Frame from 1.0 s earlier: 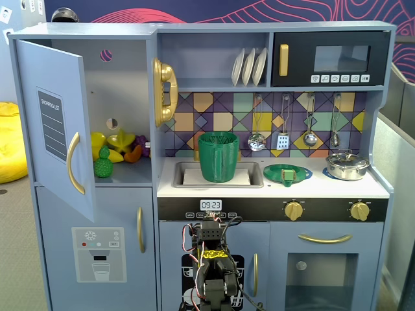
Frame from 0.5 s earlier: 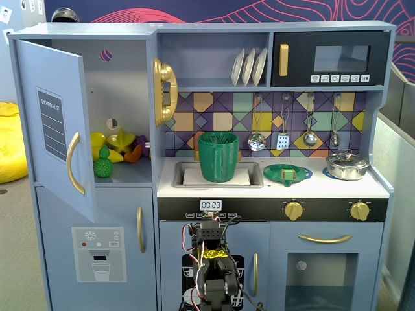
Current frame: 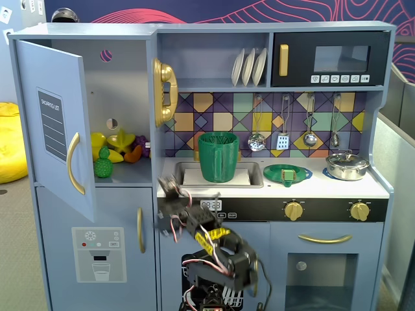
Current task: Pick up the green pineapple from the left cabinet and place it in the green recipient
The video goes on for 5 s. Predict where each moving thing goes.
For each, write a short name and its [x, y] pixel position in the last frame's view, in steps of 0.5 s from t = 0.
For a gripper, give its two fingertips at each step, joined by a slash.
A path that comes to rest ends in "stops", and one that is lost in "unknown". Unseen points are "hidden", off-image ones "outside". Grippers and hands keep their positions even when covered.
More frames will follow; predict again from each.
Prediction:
green toy pineapple: [103, 163] [103, 163] [103, 163] [103, 163] [103, 163] [103, 163] [103, 162] [117, 154] [163, 144] hidden hidden
gripper: [160, 222]/[160, 222] [137, 181]/[135, 173] [125, 162]/[126, 144] [120, 163]/[118, 146] [114, 162]/[112, 146] [110, 160]/[107, 144] [107, 157]/[104, 146] [114, 153]/[111, 149] [160, 141]/[158, 137] [221, 122]/[220, 117] [220, 115]/[220, 109]

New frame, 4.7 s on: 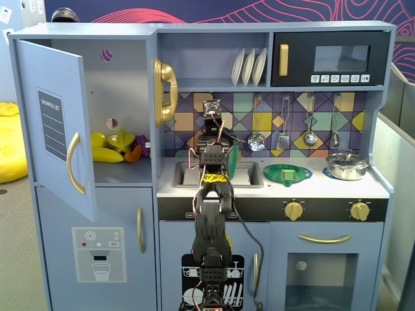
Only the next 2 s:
gripper: [221, 121]/[220, 116] [221, 118]/[220, 101] [216, 167]/[216, 151] [222, 258]/[223, 248] [219, 278]/[220, 272]

